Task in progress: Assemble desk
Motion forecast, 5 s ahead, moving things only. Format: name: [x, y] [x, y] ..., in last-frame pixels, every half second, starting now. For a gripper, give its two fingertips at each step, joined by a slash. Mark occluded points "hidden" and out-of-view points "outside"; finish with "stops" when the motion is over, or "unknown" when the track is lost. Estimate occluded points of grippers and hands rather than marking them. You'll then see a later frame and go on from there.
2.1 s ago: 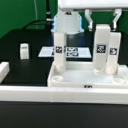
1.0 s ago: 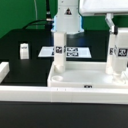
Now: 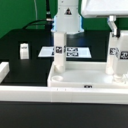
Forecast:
white desk leg: [123, 55] [123, 57] [123, 59] [123, 60] stops
gripper: [119, 37]/outside [119, 40]/outside [119, 43]/outside [121, 43]/outside [117, 43]/outside [113, 42]/outside [113, 33]/outside [110, 36]/outside [109, 39]/outside [114, 45]/outside [120, 46]/outside

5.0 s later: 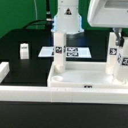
white desk leg: [124, 60] [123, 61] [121, 61] [120, 61] [122, 62] stops
gripper: [120, 46]/outside [121, 45]/outside [117, 45]/outside [118, 46]/outside [120, 47]/[127, 49] [124, 47]/[127, 49] [120, 46]/outside [115, 48]/outside [112, 48]/outside [110, 49]/outside [115, 50]/outside

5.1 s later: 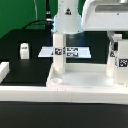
gripper: [117, 50]/outside [117, 50]/outside [117, 50]/outside [118, 50]/[127, 52] [120, 50]/[126, 52] [113, 48]/outside [111, 49]/outside [110, 50]/outside [109, 51]/outside [116, 51]/outside [116, 51]/outside

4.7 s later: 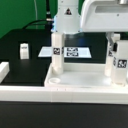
white desk top with attached legs: [86, 77] [86, 77] [88, 77] [89, 77] [89, 78] [89, 78] [89, 78] [89, 78] [88, 77] [87, 77] [87, 77]
gripper: [116, 51]/outside [116, 51]/outside [119, 51]/outside [121, 51]/outside [118, 50]/outside [114, 50]/outside [112, 50]/outside [112, 51]/outside [111, 52]/outside [118, 52]/outside [117, 52]/outside

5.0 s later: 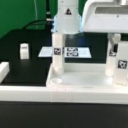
gripper: [117, 52]/outside [118, 52]/outside [120, 52]/outside [119, 51]/outside [115, 50]/outside [113, 50]/outside [112, 52]/outside [112, 52]/outside [119, 52]/outside stops

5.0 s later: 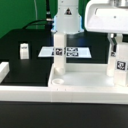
gripper: [119, 52]/outside [120, 52]/outside [117, 51]/outside [112, 50]/outside [112, 51]/outside [112, 52]/outside [113, 53]/outside [118, 52]/outside [115, 52]/outside [117, 51]/[127, 54] [119, 51]/[127, 54]

